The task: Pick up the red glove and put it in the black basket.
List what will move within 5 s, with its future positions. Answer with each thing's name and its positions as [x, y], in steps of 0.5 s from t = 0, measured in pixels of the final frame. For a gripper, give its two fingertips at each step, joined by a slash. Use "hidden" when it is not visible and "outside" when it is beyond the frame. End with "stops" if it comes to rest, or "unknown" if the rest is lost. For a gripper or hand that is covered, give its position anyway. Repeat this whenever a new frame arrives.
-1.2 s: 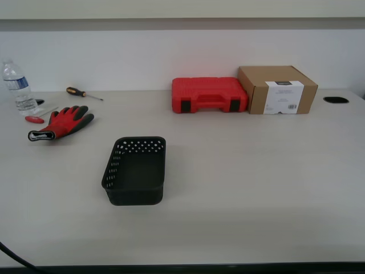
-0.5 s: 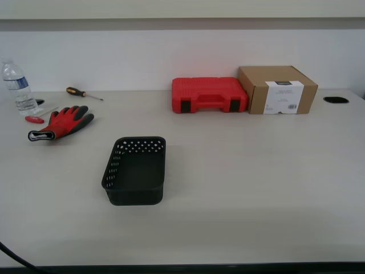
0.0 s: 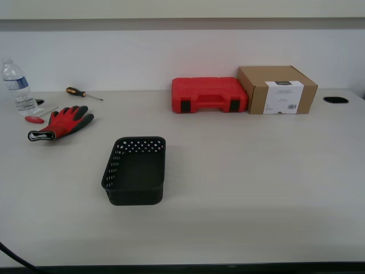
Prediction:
red and black work glove: [63, 123] [63, 123] [63, 123] [63, 123] [63, 123] [63, 123] [60, 127] [63, 113] [81, 114] [109, 132] [119, 157]
black robot gripper: outside [54, 51]/[56, 50] [58, 84]/[62, 84] [61, 113]/[67, 112] [60, 120]/[68, 120] [59, 125]/[72, 125] [61, 130]/[70, 130] [63, 111]/[67, 111] [82, 109]/[87, 108] [114, 125]/[119, 124] [126, 151]/[131, 150]

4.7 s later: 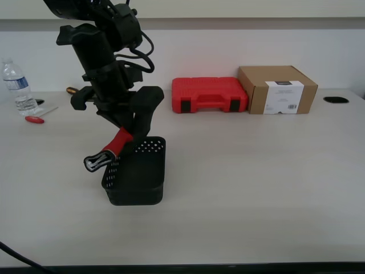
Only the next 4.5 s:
red and black work glove: [120, 139] [119, 170] [121, 171] [128, 175] stops
black robot gripper: [127, 131]/[132, 131] [126, 164]/[131, 163] [122, 163]/[133, 163] [123, 151]/[137, 153] [66, 80]/[78, 82] outside outside outside outside outside

